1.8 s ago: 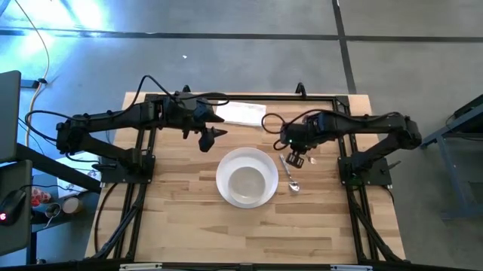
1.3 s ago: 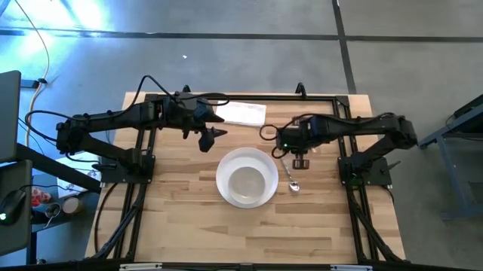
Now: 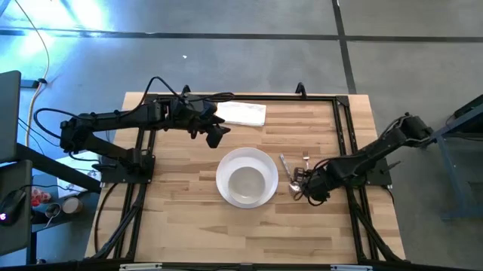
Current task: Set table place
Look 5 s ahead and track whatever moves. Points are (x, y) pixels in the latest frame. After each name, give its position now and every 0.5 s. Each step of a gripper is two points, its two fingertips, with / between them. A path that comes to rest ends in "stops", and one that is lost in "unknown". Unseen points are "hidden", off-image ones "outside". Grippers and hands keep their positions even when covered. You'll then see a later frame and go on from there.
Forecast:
metal fork: (308, 174) (305, 180) (303, 183) stops
robot's right gripper: (308, 179)/(308, 179) (303, 193)/(303, 193) (301, 196)/(301, 196) (301, 198)/(301, 198) (302, 198)/(302, 198) (303, 199)/(301, 198) (300, 201)/(296, 199) (296, 175)/(295, 171) (287, 170)/(289, 167) (284, 175)/(286, 172) (284, 174)/(284, 174)

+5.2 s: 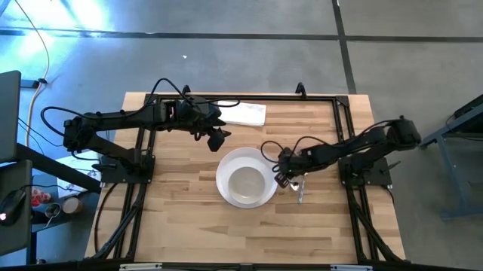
metal fork: (303, 184) (303, 184) (303, 184) (317, 185) stops
metal spoon: (289, 175) (289, 175) (290, 175) (285, 161) (265, 130) (256, 134) (254, 135) (253, 129) (251, 153) (240, 165) (235, 172)
robot's left gripper: (226, 125)/(230, 133) (226, 125)/(231, 134) (226, 126)/(230, 135) (225, 127)/(230, 135) (250, 127)/(253, 133) (249, 121)/(255, 128) (251, 125)/(252, 126) (246, 120)/(247, 121) (248, 142)/(248, 143) (235, 161)/(236, 161) (234, 166)/(235, 166)
robot's right gripper: (281, 172)/(282, 171) (291, 174)/(297, 172) (291, 174)/(296, 172) (285, 161)/(285, 161) (267, 132)/(268, 132) (258, 138)/(258, 138) (257, 137)/(257, 137) (257, 147)/(258, 144) (279, 131)/(283, 124) (287, 119)/(292, 113) (287, 120)/(292, 113)

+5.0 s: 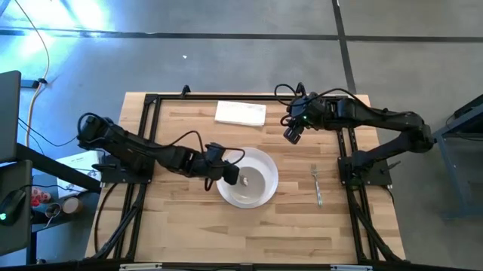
robot's left gripper: (234, 166)/(235, 166) (237, 168)/(238, 169) (239, 169)/(240, 169) (230, 151)/(231, 152) (224, 156)/(225, 156) (227, 159)/(228, 160) (230, 166)/(231, 166) (234, 169)/(235, 169) (234, 172)/(234, 173) (231, 171)/(235, 175) (230, 165)/(235, 172)

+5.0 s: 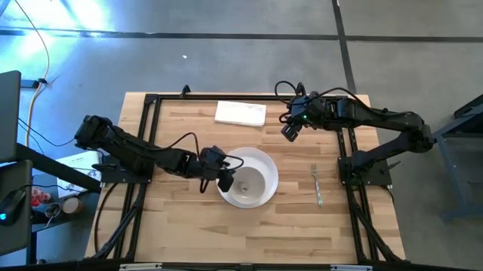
robot's left gripper: (230, 165)/(235, 172) (228, 162)/(233, 168) (210, 133)/(217, 140) (198, 117)/(205, 124) stops
robot's right gripper: (286, 117)/(291, 111) (286, 117)/(291, 111) (272, 147)/(275, 140) (257, 173)/(260, 166) (255, 173)/(257, 166) (255, 172)/(256, 168) (254, 162)/(255, 162) (254, 162)/(254, 162) (253, 163)/(254, 162) (253, 154)/(256, 149) (298, 146)/(298, 146)

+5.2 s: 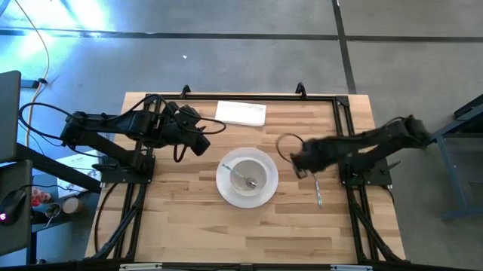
metal fork: (317, 185) (317, 185) (317, 185) (317, 185) (316, 184) (314, 183) (300, 173) (289, 176) stops
robot's right gripper: (312, 165)/(312, 165) (315, 179)/(315, 179) (313, 183)/(315, 182) (311, 186)/(319, 185) (312, 190)/(320, 189) (314, 189)/(314, 189) (297, 177)/(297, 177) (286, 183)/(286, 183) (287, 182)/(287, 182) (287, 178)/(290, 178) (301, 153)/(304, 153)

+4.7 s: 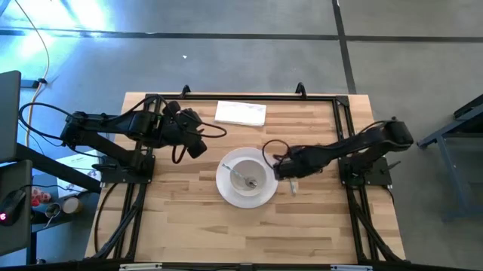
robot's left gripper: (197, 120)/(203, 129) (192, 116)/(199, 124) (193, 116)/(200, 124) (193, 116)/(200, 124) (193, 116)/(200, 124) (193, 116)/(200, 124) (193, 116)/(199, 125) (194, 117)/(200, 126) (194, 117)/(200, 126) (193, 117)/(198, 126) (179, 121)/(184, 129)
robot's right gripper: (291, 172)/(294, 172) (298, 164)/(298, 164) (292, 176)/(297, 176) (287, 177)/(293, 176) (288, 177)/(291, 176) (286, 174)/(286, 174) (285, 182)/(285, 182) (286, 180)/(286, 180) (285, 179)/(287, 179) (282, 174)/(285, 174) (298, 139)/(301, 137)

